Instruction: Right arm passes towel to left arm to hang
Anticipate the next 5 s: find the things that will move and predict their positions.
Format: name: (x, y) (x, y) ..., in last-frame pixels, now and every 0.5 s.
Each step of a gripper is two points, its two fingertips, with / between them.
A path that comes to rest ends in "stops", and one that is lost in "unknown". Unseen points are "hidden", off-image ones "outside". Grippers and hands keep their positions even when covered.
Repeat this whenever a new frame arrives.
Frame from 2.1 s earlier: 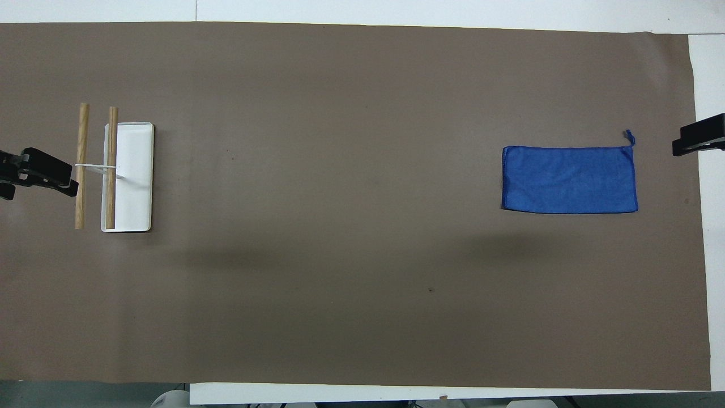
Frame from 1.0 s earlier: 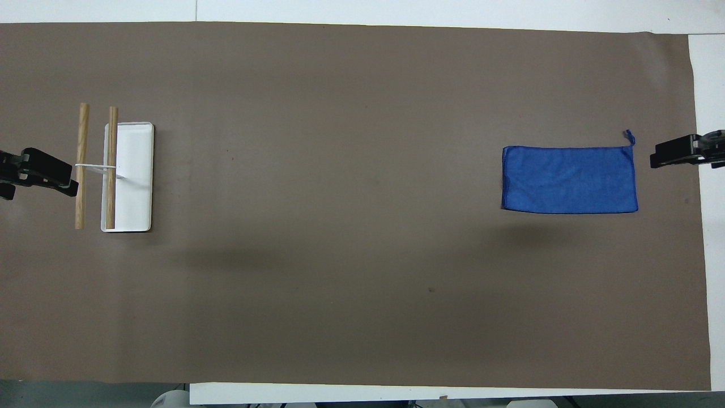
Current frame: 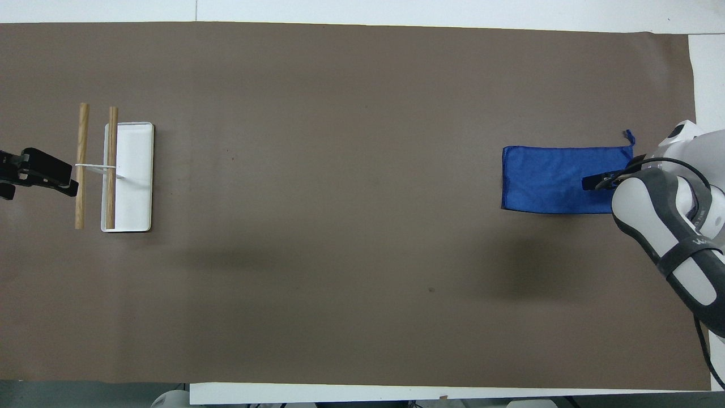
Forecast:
blue towel: (569, 179) (569, 179) (569, 179) (568, 180) (542, 181) (465, 184) (333, 188) (217, 182) (179, 182) stops
robot's left gripper: (69, 189)/(10, 193) (69, 189)/(10, 193) (69, 189)/(10, 193) (70, 183)/(11, 187) (78, 175)/(21, 179) (112, 150)/(68, 171) (146, 124)/(121, 170) (161, 147)/(154, 202) (165, 167)/(162, 220) (173, 181)/(173, 204) (173, 188)/(173, 189)
robot's right gripper: (623, 180)/(584, 184) (615, 176)/(578, 181) (610, 178)/(578, 183) (595, 178)/(593, 179) (568, 176)/(566, 175) (476, 170)/(473, 168) (351, 173)/(349, 169) (242, 165)/(240, 161) (205, 165)/(204, 161) stops

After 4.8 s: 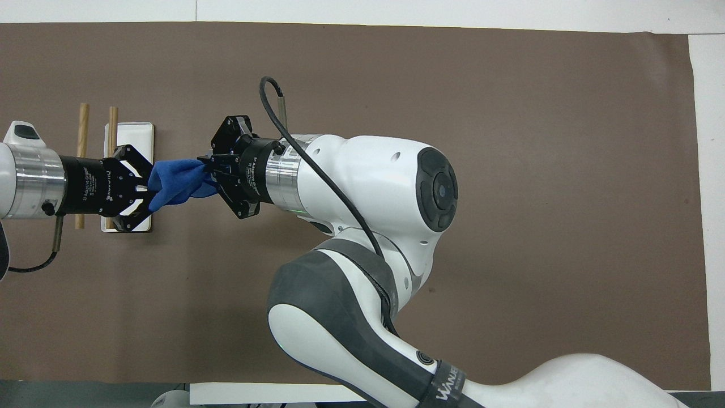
blue towel: (180, 181) (178, 180) (175, 183) (188, 182) (157, 168) (119, 152) (106, 135) (91, 123) (92, 130) (99, 141) (97, 144)
robot's left gripper: (174, 188)/(174, 192) (171, 180)/(171, 181) (169, 171)/(169, 172) (148, 155)/(148, 157) (111, 131)/(110, 131) (85, 115)/(84, 115) (54, 87)/(53, 87) (19, 80)/(18, 80) (23, 103)/(22, 102) (37, 128)/(33, 125) (33, 138)/(23, 130)
robot's right gripper: (205, 165)/(204, 160) (205, 165)/(204, 160) (211, 173)/(207, 146) (269, 168)/(243, 117) (424, 142)/(385, 125) (598, 146)/(558, 142) (676, 157)/(624, 156) (688, 160)/(633, 154) stops

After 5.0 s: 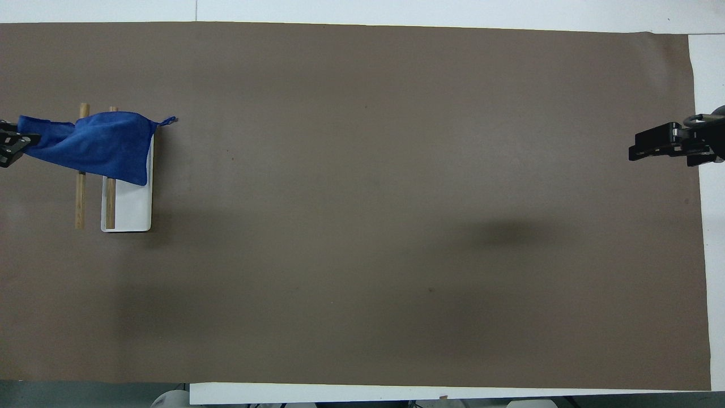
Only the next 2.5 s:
robot's left gripper: (33, 138)/(23, 130) (24, 140)/(10, 129) (13, 149)/outside (28, 143)/outside (53, 173)/outside (58, 179)/outside

